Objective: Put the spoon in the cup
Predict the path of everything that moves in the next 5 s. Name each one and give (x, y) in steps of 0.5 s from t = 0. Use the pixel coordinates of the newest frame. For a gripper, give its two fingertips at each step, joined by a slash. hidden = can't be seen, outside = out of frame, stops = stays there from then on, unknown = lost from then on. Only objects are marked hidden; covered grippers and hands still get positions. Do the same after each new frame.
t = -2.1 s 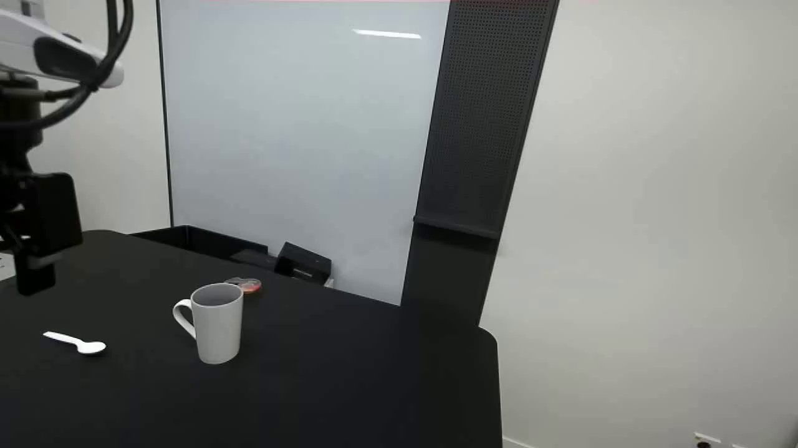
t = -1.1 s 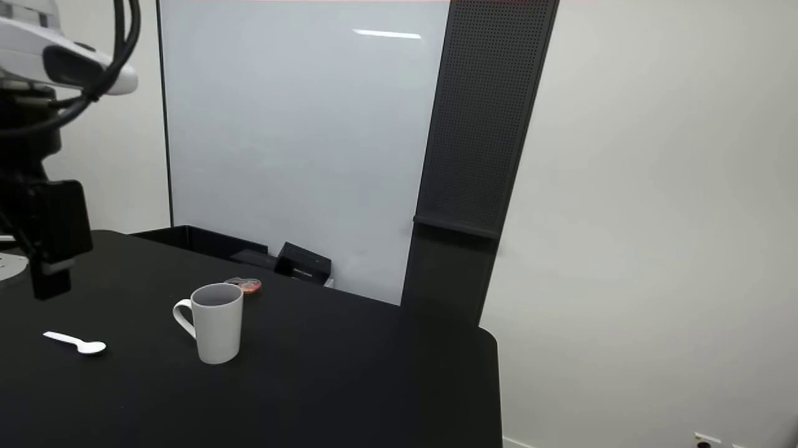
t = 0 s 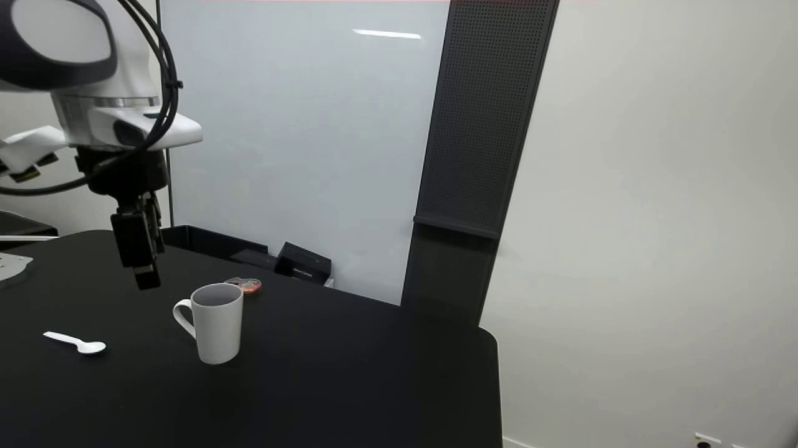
gripper: (152, 284)/(156, 253) (152, 280)/(176, 253) (110, 275)/(142, 249) (80, 285)/(113, 259) (80, 285)/(112, 258) (80, 287)/(113, 260) (83, 306)/(131, 280) (66, 339)/(119, 313) (68, 344)/(117, 318) (59, 349)/(105, 322) (50, 356)/(94, 327)

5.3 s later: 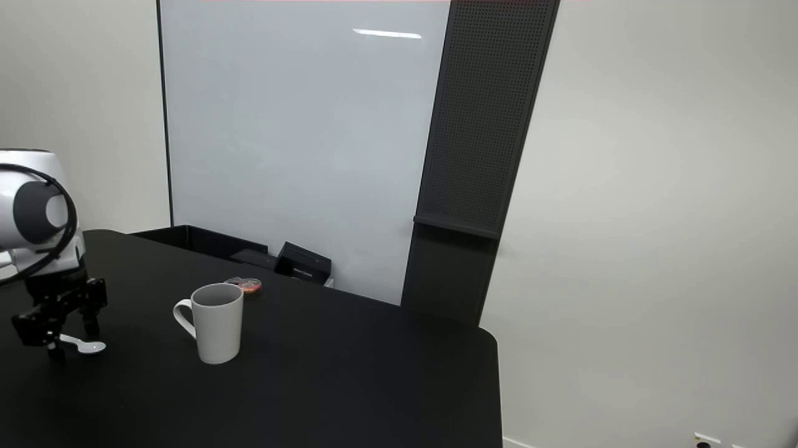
white plastic spoon: (76, 342) (76, 341) (96, 334) (120, 308) (146, 280) (168, 258) (190, 234) (216, 217) (237, 220) (239, 234) (242, 249)
gripper: (59, 354)/(92, 331) (72, 345)/(83, 337) (92, 340)/(98, 336) (125, 312)/(129, 308) (145, 283)/(148, 280) (167, 264)/(170, 261) (191, 236)/(194, 234) (218, 217)/(220, 215) (240, 222)/(243, 220) (244, 239)/(246, 237) (236, 255)/(239, 252)

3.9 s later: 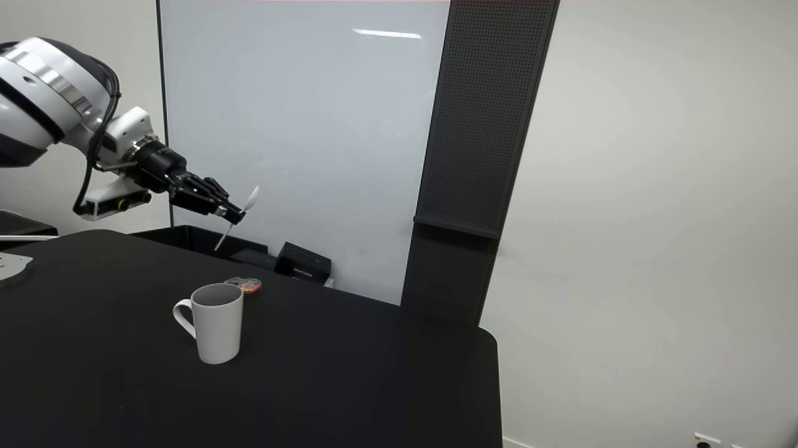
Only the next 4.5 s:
white plastic spoon: (237, 218) (239, 232) (241, 247) (244, 262) (246, 276) (240, 290) (226, 311) stops
gripper: (238, 220)/(241, 218) (244, 236)/(247, 235) (237, 253)/(239, 251) (246, 265)/(248, 262) (246, 281)/(247, 278) (243, 285)/(248, 279) (229, 276)/(241, 260) (173, 260)/(185, 244) (117, 257)/(117, 245) (79, 267)/(60, 257)

